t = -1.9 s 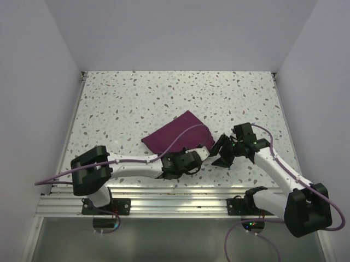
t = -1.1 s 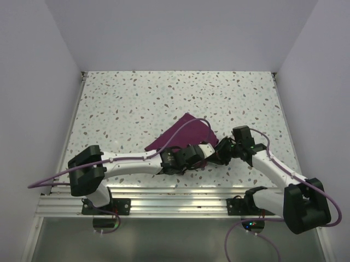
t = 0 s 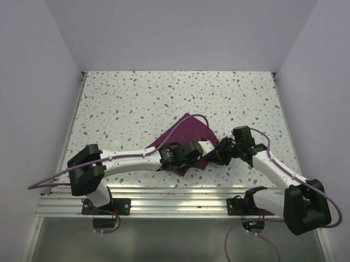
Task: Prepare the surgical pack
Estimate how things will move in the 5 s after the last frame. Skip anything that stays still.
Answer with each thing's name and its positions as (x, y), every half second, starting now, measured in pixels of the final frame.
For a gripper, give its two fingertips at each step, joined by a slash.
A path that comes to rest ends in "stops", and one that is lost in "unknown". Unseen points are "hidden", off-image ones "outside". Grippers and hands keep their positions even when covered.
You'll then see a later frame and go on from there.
robot's left gripper: (187, 159)/(187, 160) (189, 158)/(190, 159) (192, 157)/(192, 157) (192, 156)/(192, 157) (195, 155)/(195, 155) (196, 155)/(196, 156) stops
robot's right gripper: (204, 157)/(206, 160) (204, 157)/(205, 158) (197, 150)/(198, 150) (190, 149)/(190, 149) (203, 148)/(203, 148) (205, 155)/(205, 155) (199, 152)/(199, 152) (189, 148)/(189, 148) (207, 146)/(207, 146) (213, 143)/(213, 143) (210, 138)/(210, 138)

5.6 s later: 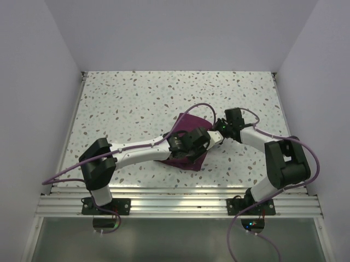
robot's left gripper: (197, 155)/(198, 155) (198, 156)/(198, 156) (187, 157)/(194, 168) (192, 146)/(204, 162) (193, 148)/(205, 163) (192, 152)/(200, 163) (191, 155)/(197, 164) (191, 157)/(197, 164) (193, 159)/(196, 165) (191, 160)/(196, 166) (190, 155)/(195, 165)
robot's right gripper: (202, 139)/(202, 139) (207, 141)/(207, 141) (211, 127)/(220, 135) (206, 126)/(216, 138) (201, 130)/(210, 141) (201, 131)/(209, 141) (202, 129)/(209, 137) (203, 129)/(210, 136) (208, 134)/(208, 134) (213, 138)/(214, 139) (214, 136)/(220, 140)

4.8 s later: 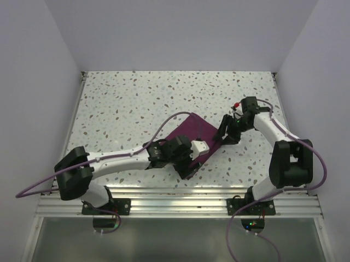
folded maroon cloth: (190, 145) (190, 146) (193, 147) (190, 147) (188, 148) (187, 148) (187, 148) (187, 148) (185, 139) (183, 135) (182, 134)
robot's left gripper: (185, 159)/(193, 173) (201, 156)/(204, 161) (196, 167)/(198, 171) (184, 159)/(188, 166) (168, 160)/(173, 164) (163, 148)/(173, 154) (149, 143)/(151, 143) (155, 151)/(156, 151) (162, 136)/(162, 136) (145, 129)/(154, 126) (135, 130)/(150, 125)
robot's right gripper: (213, 139)/(220, 144) (210, 133)/(211, 133) (212, 146)/(212, 146) (212, 138)/(212, 138) (212, 150)/(212, 150) (215, 145)/(215, 145) (228, 138)/(228, 138) (220, 148)/(220, 148) (211, 140)/(211, 140) (209, 132)/(209, 132) (216, 138)/(234, 141)

